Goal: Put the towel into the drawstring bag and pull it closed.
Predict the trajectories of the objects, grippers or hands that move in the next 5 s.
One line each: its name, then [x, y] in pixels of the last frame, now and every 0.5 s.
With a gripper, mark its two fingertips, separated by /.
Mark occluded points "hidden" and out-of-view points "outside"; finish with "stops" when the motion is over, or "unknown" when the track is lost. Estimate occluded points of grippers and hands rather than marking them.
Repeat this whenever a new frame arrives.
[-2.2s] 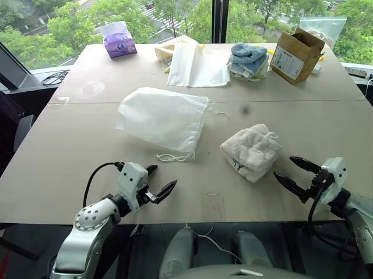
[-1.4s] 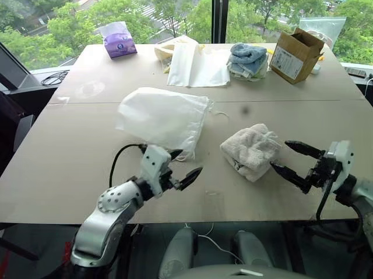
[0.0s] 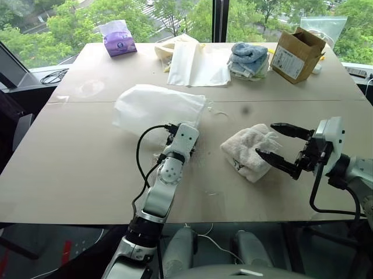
white drawstring bag: [160, 116] [154, 112] [147, 109] [145, 107] [167, 105] [181, 109] [180, 114] [179, 115] [175, 111] [164, 105] [167, 111]
folded beige towel: [251, 152] [251, 152] [251, 153] [251, 155] [245, 158] [218, 161] [215, 147] [220, 150] [222, 155] [214, 141] [211, 129]
left gripper: [182, 134]/[194, 141] [175, 128]/[178, 129] [161, 120]/[164, 121] [153, 112]/[156, 113] [169, 105]/[171, 106] [188, 115]/[190, 117] [196, 128]/[197, 130] [197, 126]/[199, 128] [198, 126]/[200, 128] [200, 130]/[202, 132] [206, 131]/[207, 133]
right gripper: [270, 125]/[255, 149] [264, 131]/[252, 151] [257, 139]/[247, 152] [252, 146]/[245, 153] [244, 151]/[243, 154] [219, 151]/[217, 153] [217, 137]/[216, 139] [220, 141]/[218, 143] [220, 144]/[218, 146] [212, 126]/[211, 128] [212, 118]/[211, 120]

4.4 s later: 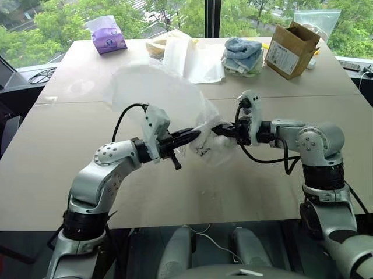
white drawstring bag: [163, 103] [167, 113] [166, 106] [173, 110] [176, 112] [178, 107] [185, 119] [186, 120] [187, 120] [191, 120] [195, 117]
folded beige towel: [214, 143] [212, 131] [205, 120] [194, 118] [194, 115] [195, 113] [200, 124] [202, 125] [201, 123] [198, 121] [198, 118]
left gripper: [199, 130]/[201, 132] [205, 132]/[206, 134] [211, 127]/[212, 129] [215, 124]/[216, 127] [215, 124]/[217, 126] [217, 123]/[218, 125] [212, 110]/[214, 111] [205, 103]/[207, 105] [207, 105]/[209, 107] [209, 107]/[211, 109] [203, 99]/[204, 101]
right gripper: [212, 128]/[211, 130] [213, 119]/[212, 121] [207, 116]/[206, 119] [203, 117]/[200, 120] [209, 116]/[203, 122] [211, 114]/[203, 121] [220, 120]/[207, 125] [228, 130]/[213, 137] [218, 133]/[209, 142] [213, 115]/[206, 122] [225, 117]/[207, 131]

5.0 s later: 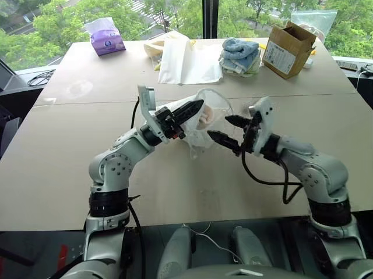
white drawstring bag: [195, 117] [195, 116] [195, 115] [196, 115] [207, 98] [216, 99] [214, 98] [213, 98] [216, 99] [218, 96] [220, 94]
folded beige towel: [198, 118] [199, 117] [198, 117] [200, 116] [211, 98] hidden hidden hidden hidden hidden hidden
left gripper: [203, 99]/[204, 101] [203, 96]/[205, 98] [204, 96]/[205, 98] [203, 98]/[205, 99] [203, 95]/[205, 96] [199, 112]/[211, 120] [221, 137]/[233, 152] [220, 143]/[224, 147] [182, 122]/[184, 124] [134, 97]/[137, 98] [96, 77]/[99, 77]
right gripper: [225, 117]/[207, 131] [241, 133]/[225, 145] [235, 121]/[225, 126] [245, 111]/[244, 113] [281, 23]/[279, 24] [271, 11]/[269, 13] [265, 11]/[263, 13] [268, 11]/[266, 13] [296, 31]/[294, 33] [328, 57]/[325, 58] [353, 77]/[351, 78]

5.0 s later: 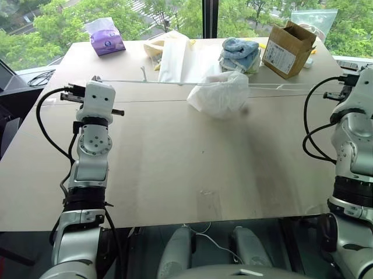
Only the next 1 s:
white drawstring bag: [220, 94] [213, 103] [207, 112]
left gripper: [96, 77]/[99, 77] [123, 101]/[131, 106] [151, 126]/[163, 134]
right gripper: [353, 77]/[351, 78] [319, 110]/[309, 117] [284, 142]/[266, 155]

